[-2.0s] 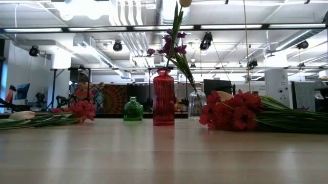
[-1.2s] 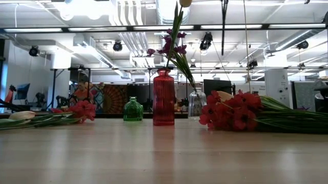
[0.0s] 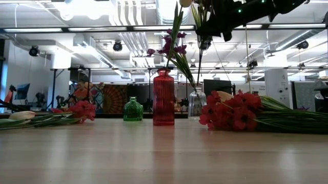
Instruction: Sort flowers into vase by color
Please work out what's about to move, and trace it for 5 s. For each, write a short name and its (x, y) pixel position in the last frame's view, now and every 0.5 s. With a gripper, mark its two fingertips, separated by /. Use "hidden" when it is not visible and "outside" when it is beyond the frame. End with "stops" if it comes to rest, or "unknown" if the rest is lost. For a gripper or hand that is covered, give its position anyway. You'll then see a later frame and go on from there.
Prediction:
purple flower bunch: (202, 28) (201, 33) (201, 34) (202, 36) (202, 39) (201, 49) (201, 56) stops
robot's left gripper: outside outside outside outside outside outside (119, 9)/(120, 6) (99, 33)/(99, 30) (89, 39)/(89, 36) stops
robot's right gripper: (198, 31)/(198, 32) (197, 35)/(198, 36) (197, 36)/(198, 36) (198, 38)/(198, 38) (197, 36)/(199, 39) (198, 39)/(202, 44) (200, 34)/(207, 41) (202, 29)/(209, 37) (207, 25)/(213, 34) (218, 29)/(227, 38) (230, 37)/(241, 45)

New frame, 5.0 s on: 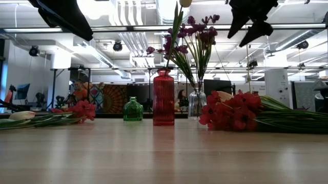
red flower bunch: (274, 110) (274, 110) (274, 110) (274, 110) (274, 110) (277, 110) (275, 111) (272, 112) (257, 75) (252, 18) hidden
robot's left gripper: (91, 39)/(90, 35) (91, 39)/(90, 35) (91, 39)/(91, 35) (93, 37)/(93, 34) (93, 37)/(93, 34) (94, 37)/(93, 34) (100, 33)/(100, 31) (101, 32)/(101, 29) (102, 31)/(101, 29) (104, 28)/(104, 25) outside
robot's right gripper: (230, 37)/(241, 45) (247, 47)/(259, 53) (273, 51)/(278, 61) (325, 46)/(305, 66) outside outside outside outside (321, 91)/(321, 91) (299, 37)/(298, 37) outside

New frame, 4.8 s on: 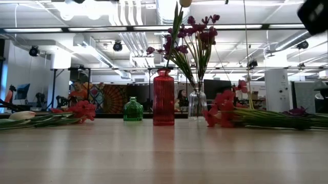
red flower bunch: hidden hidden hidden hidden (153, 0) (144, 0) (137, 0) (123, 1) (119, 5) (123, 11) (127, 18)
robot's left gripper: outside outside outside outside outside outside outside outside outside (127, 9)/(127, 8) (132, 23)/(132, 22)

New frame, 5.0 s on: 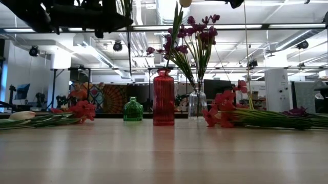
red flower bunch: (127, 18) (130, 23) (132, 28) (135, 32) (135, 33) (135, 34) (137, 37) (139, 41) stops
robot's left gripper: (132, 23)/(132, 22) (136, 36)/(136, 36) (137, 37)/(138, 37) (137, 40)/(137, 40) (137, 41)/(137, 40) (137, 41)/(137, 40) (139, 47)/(140, 47) (141, 49)/(141, 49) (141, 49)/(141, 49) (140, 51)/(141, 51) (140, 53)/(140, 53)

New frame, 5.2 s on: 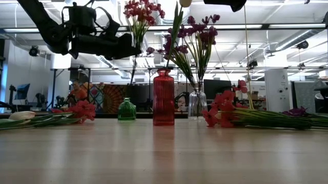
red flower bunch: (139, 42) (139, 42) (138, 42) (136, 41) (134, 41) (133, 41) (133, 42) (133, 43) (132, 47) (131, 53) (128, 57)
robot's left gripper: (140, 52)/(140, 52) (140, 52)/(140, 52) (138, 53)/(139, 53) (137, 50)/(137, 50) (135, 49)/(135, 49) (134, 53)/(134, 53) (134, 53)/(135, 53) (134, 54)/(135, 54) (134, 55)/(135, 55) (132, 58)/(136, 58) (130, 63)/(135, 64)

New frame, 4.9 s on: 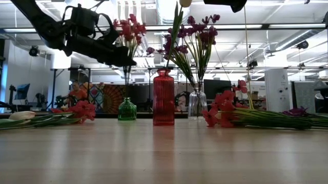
red flower bunch: (128, 57) (126, 57) (121, 59) stops
robot's left gripper: (130, 63)/(135, 64) (126, 64)/(131, 65) (116, 67)/(122, 68) (107, 69)/(112, 69) (108, 57)/(111, 53) (117, 18)/(117, 8) outside outside outside outside (103, 17)/outside
robot's right gripper: outside/(205, 2) outside/(205, 2) outside/(205, 2) outside/(205, 3) (231, 20)/(232, 30) (271, 45)/(276, 54) (311, 66)/(322, 68) (324, 83)/outside (315, 85)/(319, 86) (307, 96)/(309, 98) (309, 90)/(310, 89)

